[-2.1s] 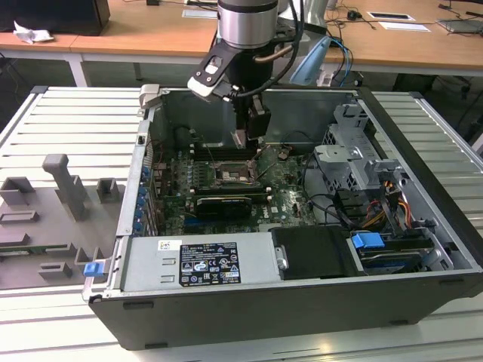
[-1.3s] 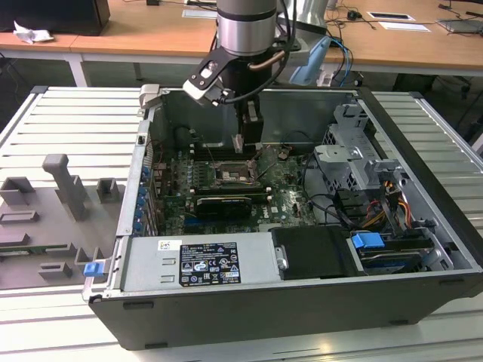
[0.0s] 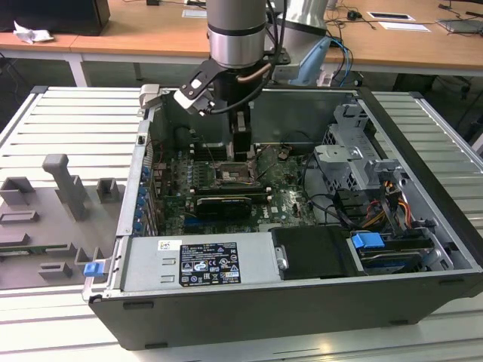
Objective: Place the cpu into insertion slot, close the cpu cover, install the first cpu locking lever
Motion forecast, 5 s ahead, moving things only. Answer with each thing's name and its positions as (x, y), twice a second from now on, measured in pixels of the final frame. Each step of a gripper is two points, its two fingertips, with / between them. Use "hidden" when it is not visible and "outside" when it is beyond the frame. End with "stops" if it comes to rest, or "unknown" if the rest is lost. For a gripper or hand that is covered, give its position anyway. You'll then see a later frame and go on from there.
square silver cpu: (239, 152) (237, 159) (235, 164) (233, 167) (233, 169) stops
gripper: (239, 164)/(237, 148) (238, 171)/(236, 155) (236, 176)/(234, 160) (233, 178)/(232, 162) (233, 181)/(231, 165) (234, 183)/(232, 167) stops

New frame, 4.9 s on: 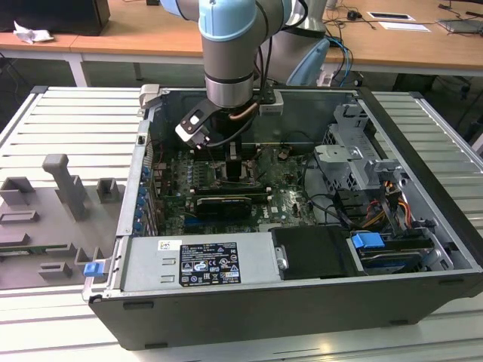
gripper: (233, 185)/(232, 167) (233, 185)/(232, 168) (233, 184)/(232, 169) (234, 182)/(232, 164) (233, 179)/(232, 166) (233, 175)/(232, 170) (233, 172)/(233, 172) stops

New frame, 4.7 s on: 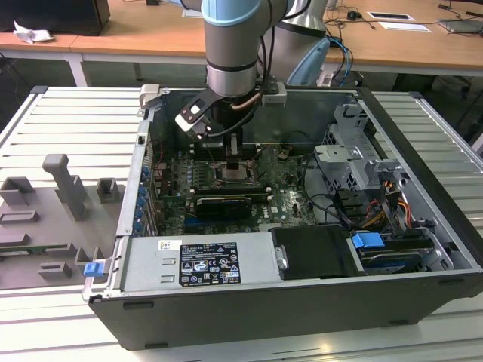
gripper: (233, 171)/(233, 171) (233, 171)/(233, 170) (233, 170)/(233, 170) (233, 169)/(233, 169) (233, 167)/(233, 167) (233, 165)/(233, 165) (233, 163)/(233, 163) (233, 161)/(233, 161) (234, 160)/(234, 160) stops

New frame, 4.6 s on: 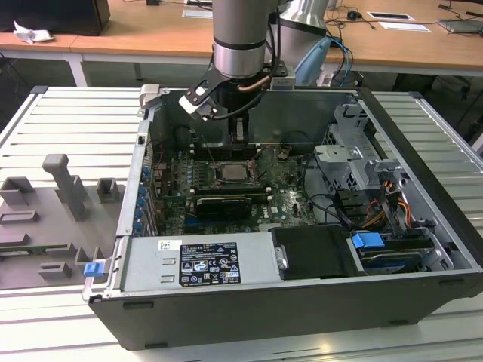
gripper: (237, 160)/(237, 159) (237, 158)/(237, 158) (237, 157)/(237, 156) (237, 155)/(237, 155) (238, 154)/(238, 154) (241, 154)/(241, 154) (242, 154)/(242, 154) (242, 153)/(242, 153) stops

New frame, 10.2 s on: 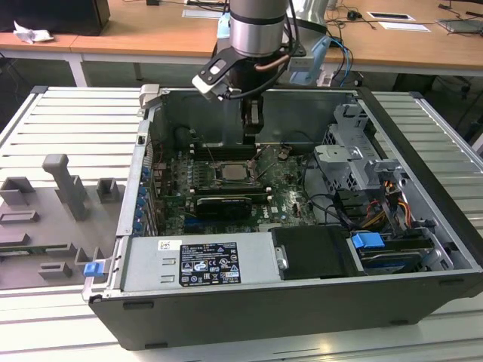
gripper: (248, 146)/(248, 146) (250, 146)/(250, 146) (256, 145)/(256, 145) (262, 145)/(262, 145) (269, 146)/(269, 146) (276, 149)/(276, 148) (281, 152)/(281, 152) (283, 155)/(283, 155) (282, 159)/(282, 158) (280, 159)/(280, 159) (278, 159)/(278, 159)

